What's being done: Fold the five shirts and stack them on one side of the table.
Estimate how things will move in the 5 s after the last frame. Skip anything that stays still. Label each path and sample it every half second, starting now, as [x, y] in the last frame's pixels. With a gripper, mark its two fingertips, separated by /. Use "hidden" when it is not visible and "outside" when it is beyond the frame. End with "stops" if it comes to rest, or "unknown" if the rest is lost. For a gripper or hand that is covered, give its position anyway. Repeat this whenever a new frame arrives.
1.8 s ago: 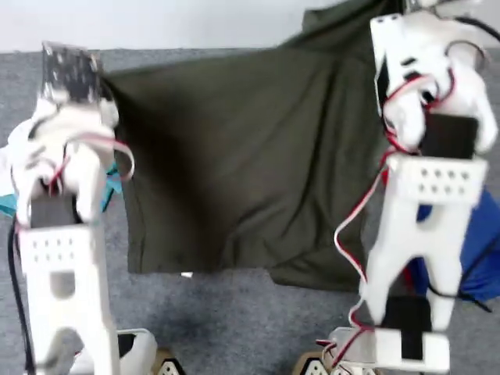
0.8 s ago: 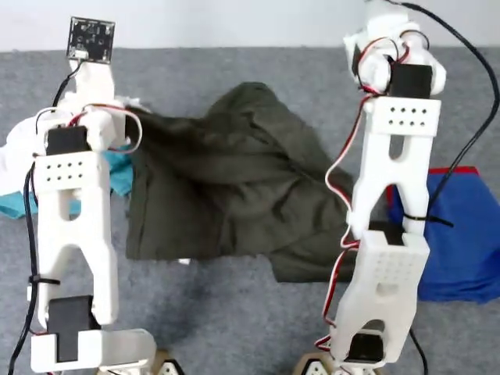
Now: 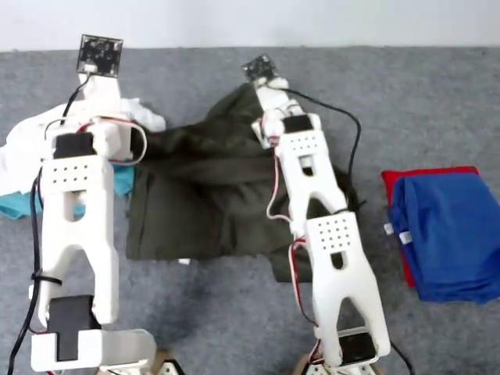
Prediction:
dark olive green T-shirt: [245, 192] [246, 195] [246, 201] [246, 210] [246, 213] [246, 213] [246, 213] [250, 209] [256, 204] [258, 200] [252, 213]
left gripper: [123, 137]/[129, 137] [139, 144]/[145, 145] [144, 156]/[150, 157] [137, 166]/[143, 168] [137, 166]/[144, 168] [149, 166]/[155, 168] [152, 166]/[158, 168] stops
right gripper: [266, 124]/[283, 117] [288, 128]/[298, 123] [303, 147]/[309, 143] [301, 186]/[309, 182] [308, 184]/[323, 177] [310, 168]/[326, 162] [315, 166]/[323, 163] [323, 148]/[329, 146] [330, 127]/[337, 124] [336, 116]/[342, 113] [302, 193]/[311, 190]

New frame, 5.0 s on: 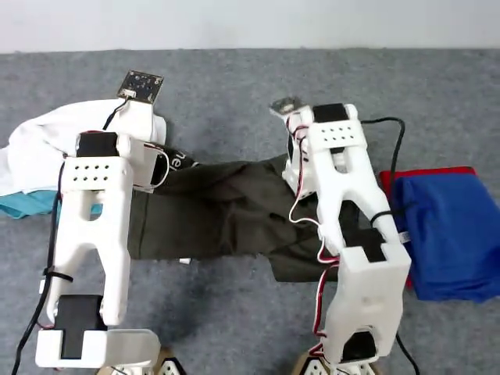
dark olive green T-shirt: [252, 213] [252, 213] [252, 213] [254, 209] [254, 203] [253, 196] [252, 190] [252, 190] [253, 192] [252, 197] [252, 206]
left gripper: [153, 167]/[159, 169] [153, 167]/[159, 169] [153, 167]/[159, 169] [154, 170]/[160, 172] [154, 156]/[160, 158] [154, 138]/[160, 139] [154, 119]/[160, 120] [155, 128]/[162, 129] [157, 143]/[163, 145] stops
right gripper: [302, 193]/[311, 190] [298, 188]/[311, 183] [312, 188]/[320, 184] [321, 166]/[327, 163] [321, 140]/[330, 137] [321, 116]/[332, 112] [320, 91]/[334, 87] [316, 116]/[330, 112] [312, 154]/[324, 149] [316, 170]/[324, 167] [323, 199]/[329, 196]

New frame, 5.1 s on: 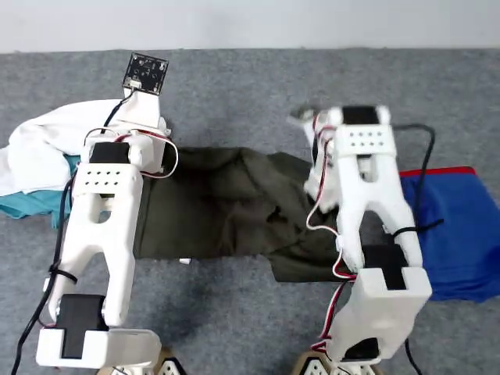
dark olive green T-shirt: [252, 209] [252, 211] [252, 213] [253, 213] [254, 213] [260, 194] [255, 197] [260, 215] [259, 232] [256, 236] [256, 236]
left gripper: [158, 146]/[164, 148] [158, 146]/[164, 148] [160, 158]/[166, 159] [161, 167]/[168, 169] [162, 171]/[168, 173] [160, 162]/[166, 163] [159, 159]/[166, 161] [133, 148]/[139, 150] [123, 145]/[130, 146] [162, 174]/[168, 176] [164, 181]/[171, 183]
right gripper: [324, 206]/[330, 203] [320, 216]/[328, 213] [316, 198]/[332, 192] [328, 201]/[340, 197] [337, 196]/[346, 193] [349, 157]/[355, 154] [348, 182]/[354, 179] [361, 214]/[368, 210] [346, 234]/[358, 228] [326, 239]/[341, 231] [324, 209]/[341, 202]

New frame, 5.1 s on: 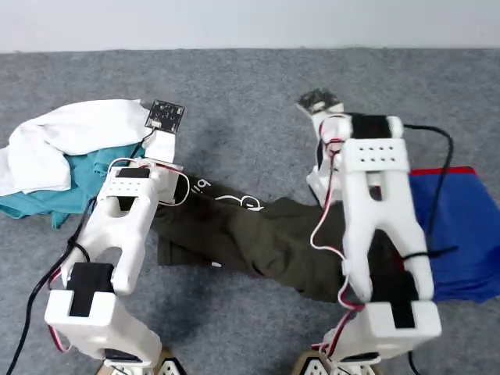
dark olive green T-shirt: [256, 236] [256, 236] [256, 236] [260, 230] [266, 219] [272, 209] [270, 215] [266, 226] [262, 236] [262, 207] [242, 172]
left gripper: [165, 183]/[171, 184] [165, 183]/[171, 184] [165, 183]/[171, 184] [161, 179]/[167, 181] [154, 173]/[160, 175] [147, 167]/[153, 168] [108, 166]/[114, 167] [60, 168]/[68, 167] [13, 169]/[22, 167] [66, 106]/[77, 105] [99, 73]/[105, 73]
right gripper: [323, 203]/[341, 196] [324, 209]/[338, 203] [325, 215]/[334, 210] [331, 207]/[339, 203] [341, 190]/[349, 186] [351, 172]/[359, 168] [389, 168]/[398, 166] [435, 167]/[443, 167] [480, 166]/[489, 168] [420, 72]/[430, 70] [362, 45]/[370, 43]

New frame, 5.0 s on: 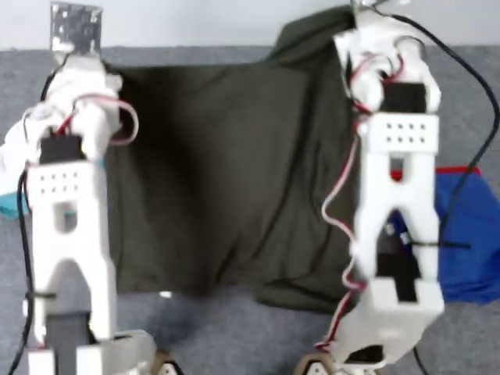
dark olive green T-shirt: [242, 172] [230, 172] [236, 203] [236, 219] [236, 224] stops
left gripper: [99, 73]/[105, 73] [94, 87]/[100, 86] [105, 156]/[111, 157] [101, 190]/[108, 191] [108, 228]/[114, 230] [111, 244]/[117, 245] [112, 252]/[123, 256] [87, 219]/[101, 227] [131, 198]/[149, 205] [155, 210]/[173, 216] [165, 210]/[175, 213]
right gripper: [362, 45]/[370, 43] [346, 66]/[352, 64] [337, 120]/[343, 118] [330, 182]/[336, 179] [332, 227]/[339, 223] [334, 239]/[341, 235] [333, 248]/[345, 242] [345, 228]/[361, 218] [338, 202]/[355, 195] [318, 189]/[335, 182] [316, 183]/[327, 178]

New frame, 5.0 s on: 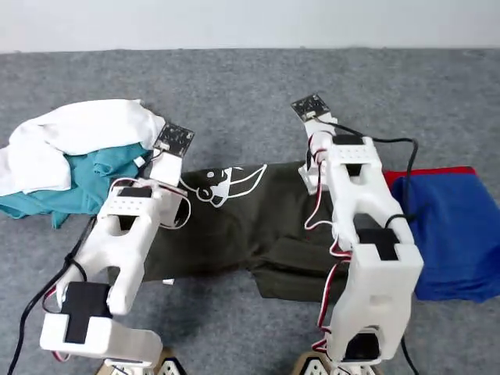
dark olive green T-shirt: [236, 226] [240, 226] [245, 225] [245, 225] [245, 225] [245, 225] [245, 225] [245, 226] [245, 230] stops
left gripper: [165, 210]/[175, 213] [167, 211]/[173, 213] [167, 211]/[173, 213] [160, 207]/[170, 211] [152, 204]/[166, 208] [152, 211]/[168, 218] [167, 244]/[181, 253] [168, 247]/[176, 252] [166, 258]/[173, 263] [157, 253]/[164, 257] [152, 249]/[159, 254]
right gripper: [316, 183]/[327, 178] [332, 182]/[338, 180] [343, 185]/[349, 183] [345, 212]/[355, 207] [347, 239]/[360, 231] [356, 258]/[370, 248] [355, 265]/[361, 248] [348, 265]/[349, 247] [346, 265]/[347, 252] [344, 270]/[345, 260] [343, 273]/[344, 266]

